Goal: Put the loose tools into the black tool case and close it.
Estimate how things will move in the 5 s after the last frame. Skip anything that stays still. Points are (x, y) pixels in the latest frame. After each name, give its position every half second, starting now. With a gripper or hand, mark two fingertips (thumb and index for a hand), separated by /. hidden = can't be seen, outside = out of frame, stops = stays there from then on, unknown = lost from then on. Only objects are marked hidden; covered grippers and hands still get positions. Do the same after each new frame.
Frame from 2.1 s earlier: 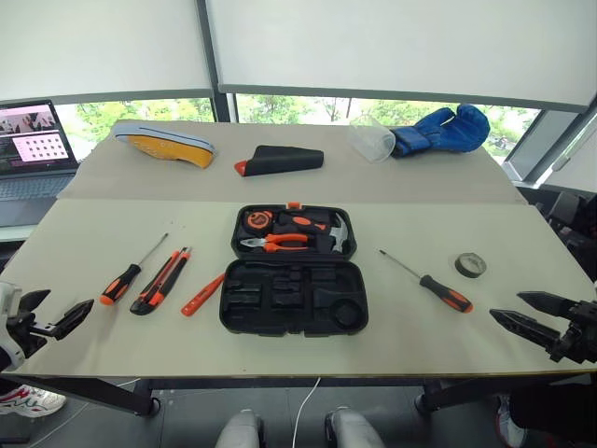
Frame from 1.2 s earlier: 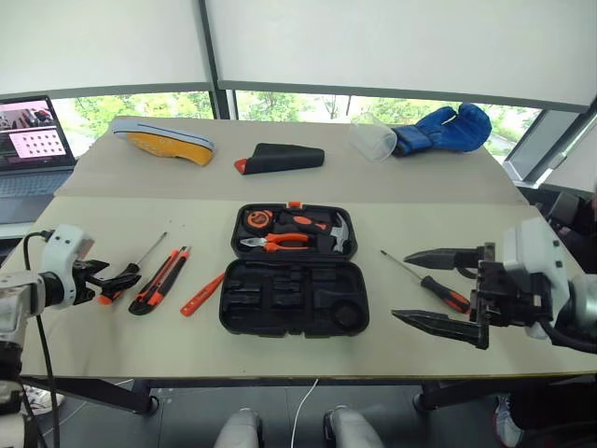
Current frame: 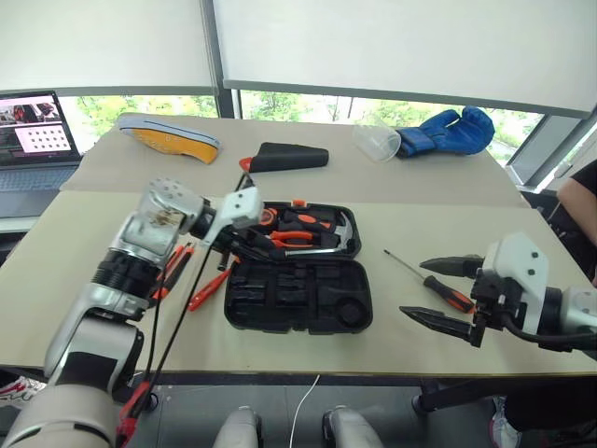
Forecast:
black and orange screwdriver: (283, 253) (282, 265) (282, 267) (282, 268) (282, 269) (281, 269) (276, 269) (277, 268) (282, 267) stops
black and orange screwdriver: (436, 285) (436, 285) (436, 285) (436, 285) (436, 285) (435, 284) (430, 280) (409, 274) (314, 254) (317, 273) (315, 276)
left gripper: (280, 250)/(277, 260) (282, 262)/(278, 271) (285, 265)/(280, 273) (286, 266)/(281, 273) (290, 257)/(285, 267) (303, 223)/(296, 251) (309, 242)/(294, 282) (281, 256)/(271, 297) (249, 260)/(244, 304) (242, 250)/(240, 295) (241, 237)/(241, 281)
right gripper: (419, 265)/(399, 308) (417, 267)/(396, 310) (418, 267)/(395, 308) (419, 266)/(396, 308) (427, 269)/(402, 307) (455, 282)/(427, 309) (467, 290)/(441, 305) (432, 278)/(418, 290) (338, 245)/(334, 264) (335, 264)/(335, 282) (332, 264)/(334, 288)
human hand: outside (559, 191)/(566, 206) (542, 174)/(540, 181) (557, 166)/(561, 172) (568, 160)/(578, 164) outside outside (585, 264)/(591, 273) outside outside outside

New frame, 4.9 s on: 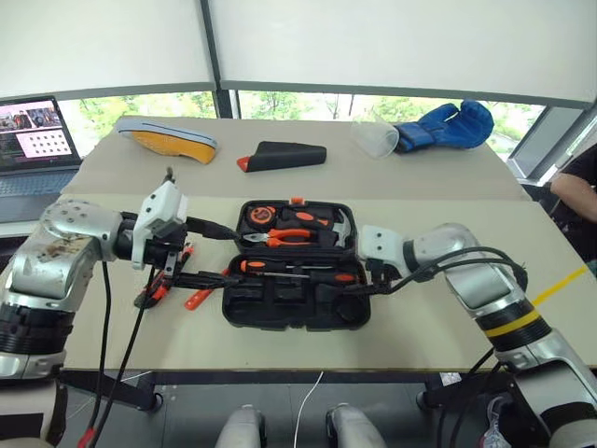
orange voltage tester: (210, 288) (210, 288) (210, 288) (203, 292) (211, 288) (207, 290) (209, 281) (219, 257) (270, 284) stops
left gripper: (240, 236)/(241, 281) (245, 240)/(243, 283) (245, 241)/(244, 285) (191, 252)/(206, 281) (163, 274)/(183, 307) (190, 274)/(211, 301) (210, 273)/(220, 285) (222, 249)/(225, 260) (269, 278)/(265, 288) (271, 281)/(264, 294) (281, 256)/(275, 278)
right gripper: (337, 265)/(340, 291) (312, 259)/(311, 276) (304, 272)/(305, 279) (315, 235)/(309, 256) (347, 243)/(334, 283) (358, 257)/(341, 300) (365, 263)/(347, 309) (369, 288)/(359, 341) (368, 285)/(356, 336) (370, 274)/(353, 323) (368, 282)/(351, 330)

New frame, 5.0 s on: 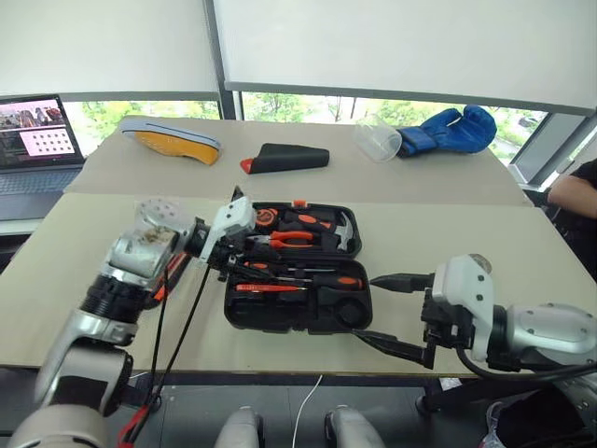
orange and black utility knife: (166, 276) hidden (166, 276) hidden hidden (163, 280) (162, 279) (168, 274) (164, 274) (214, 259) (280, 308)
left gripper: (281, 256)/(275, 278) (283, 275)/(281, 279) (282, 280)/(280, 284) (284, 276)/(282, 281) (285, 275)/(283, 280) (272, 285)/(271, 290) (221, 275)/(227, 283) (110, 290)/(139, 308) (145, 274)/(163, 288) (208, 253)/(213, 273) (273, 298)/(273, 326)
right gripper: (368, 282)/(351, 330) (364, 283)/(348, 333) (362, 285)/(347, 335) (361, 285)/(347, 334) (360, 286)/(347, 335) (360, 284)/(347, 334) (348, 270)/(337, 322) (328, 262)/(323, 314) (328, 266)/(321, 319) (347, 280)/(338, 333) (357, 296)/(349, 349)
human hand: outside outside outside outside outside outside outside outside (569, 152)/(576, 160) (548, 174)/(548, 185) outside

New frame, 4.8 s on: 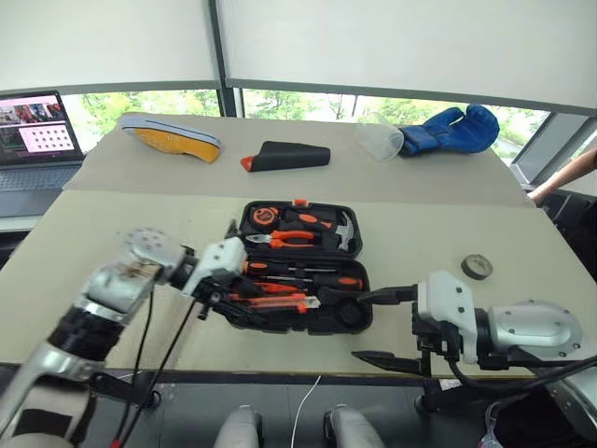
orange and black utility knife: (272, 303) (291, 315) (286, 313) (285, 313) (282, 313) stops
black tape roll: (476, 267) (476, 267) (476, 267) (476, 267) (472, 266) (473, 265) (473, 264) (473, 263) (472, 261) (472, 260) (422, 254)
left gripper: (266, 294)/(266, 323) (283, 304)/(283, 329) (289, 287)/(283, 313) (285, 298)/(283, 302) (274, 306)/(271, 312) (294, 275)/(286, 294) (313, 245)/(302, 276) (327, 222)/(314, 263) (324, 228)/(310, 271) (323, 228)/(310, 273) (313, 239)/(293, 281)
right gripper: (356, 299)/(351, 353) (358, 293)/(347, 344) (358, 293)/(347, 344) (360, 294)/(350, 344) (367, 288)/(353, 337) (403, 276)/(387, 312) (440, 264)/(422, 288) (469, 254)/(453, 266) (467, 253)/(460, 264) (466, 253)/(458, 265) (417, 252)/(411, 263)

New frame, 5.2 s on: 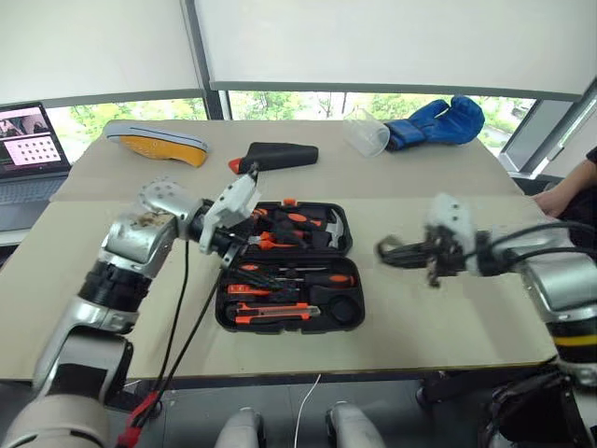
black and orange screwdriver: (274, 269) (287, 267) (287, 267) (292, 268) (296, 269) (301, 272) (299, 275) (300, 280) (297, 290) (295, 291) (292, 291)
black and orange screwdriver: (311, 280) (323, 278) (323, 278) (328, 279) (334, 280) (340, 280) (337, 283) (339, 289) (337, 303) (335, 306) (333, 306)
orange voltage tester: (261, 289) (275, 286) (275, 286) (280, 286) (285, 287) (292, 290) (292, 296) (292, 302) (286, 312) (284, 313) (282, 314)
orange and black utility knife: (275, 314) (288, 311) (288, 311) (294, 311) (300, 312) (308, 313) (308, 319) (308, 326) (300, 339) (297, 341) (295, 342)
black tape roll: (390, 250) (353, 312) (354, 310) (362, 310) (370, 310) (381, 308) (377, 311) (378, 321) (375, 340) (372, 343) (370, 343)
black tool case: (290, 268) (303, 267) (303, 267) (309, 267) (315, 268) (322, 269) (320, 272) (321, 278) (319, 290) (316, 292) (314, 292)
left gripper: (307, 246)/(282, 287) (293, 260)/(273, 303) (295, 260)/(278, 303) (278, 267)/(267, 296) (260, 274)/(256, 289) (252, 283)/(252, 290) (249, 278)/(248, 283) (256, 269)/(253, 275) (260, 271)/(255, 278) (222, 263)/(227, 274) (271, 248)/(269, 254)
right gripper: (385, 252)/(382, 260) (354, 316)/(348, 329) (355, 307)/(352, 340) (370, 305)/(368, 328) (385, 302)/(384, 315) (404, 311)/(402, 319) (399, 293)/(398, 298) (386, 276)/(387, 282) (389, 296)/(389, 303) (415, 281)/(407, 292) (370, 254)/(367, 259)

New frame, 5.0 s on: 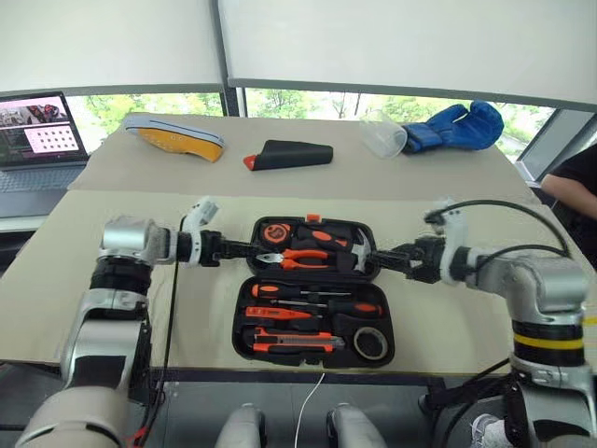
black and orange screwdriver: (292, 291) (292, 291) (293, 288) (309, 244) (306, 259) (299, 267) (302, 265) (302, 266) (301, 263) (315, 242) (314, 253)
black and orange screwdriver: (333, 306) (333, 306) (333, 303) (346, 253) (341, 275) (334, 283) (337, 282) (337, 283) (336, 281) (354, 254) (350, 266)
orange voltage tester: (282, 314) (282, 314) (283, 310) (299, 261) (294, 275) (285, 283) (289, 281) (289, 282) (288, 279) (306, 259) (303, 269)
orange and black utility knife: (295, 342) (295, 342) (295, 337) (312, 284) (303, 301) (293, 308) (297, 306) (296, 308) (295, 304) (317, 282) (315, 292)
black tape roll: (370, 343) (370, 343) (368, 342) (380, 282) (371, 308) (361, 319) (365, 317) (366, 320) (363, 317) (384, 285) (382, 296)
black tool case: (314, 292) (314, 292) (314, 289) (329, 225) (328, 248) (321, 257) (319, 268) (320, 269) (318, 266) (336, 230) (337, 238)
left gripper: (271, 248)/(269, 254) (266, 247)/(264, 253) (259, 246)/(258, 252) (278, 203)/(276, 207) (268, 217)/(267, 224) (236, 226)/(258, 242) (233, 226)/(255, 237) (280, 224)/(282, 231) (279, 224)/(280, 231) (287, 198)/(286, 203) (278, 209)/(277, 216)
right gripper: (370, 254)/(367, 259) (370, 251)/(368, 257) (376, 249)/(375, 255) (385, 195)/(385, 202) (401, 229)/(397, 234) (396, 254)/(384, 262) (401, 242)/(391, 247) (388, 236)/(386, 243) (385, 238)/(384, 245) (390, 202)/(389, 208) (402, 217)/(398, 222)
human hand: outside outside outside outside outside (583, 259)/(593, 265) (576, 246)/(585, 253) (574, 231)/(585, 241) (554, 161)/(556, 172) outside outside

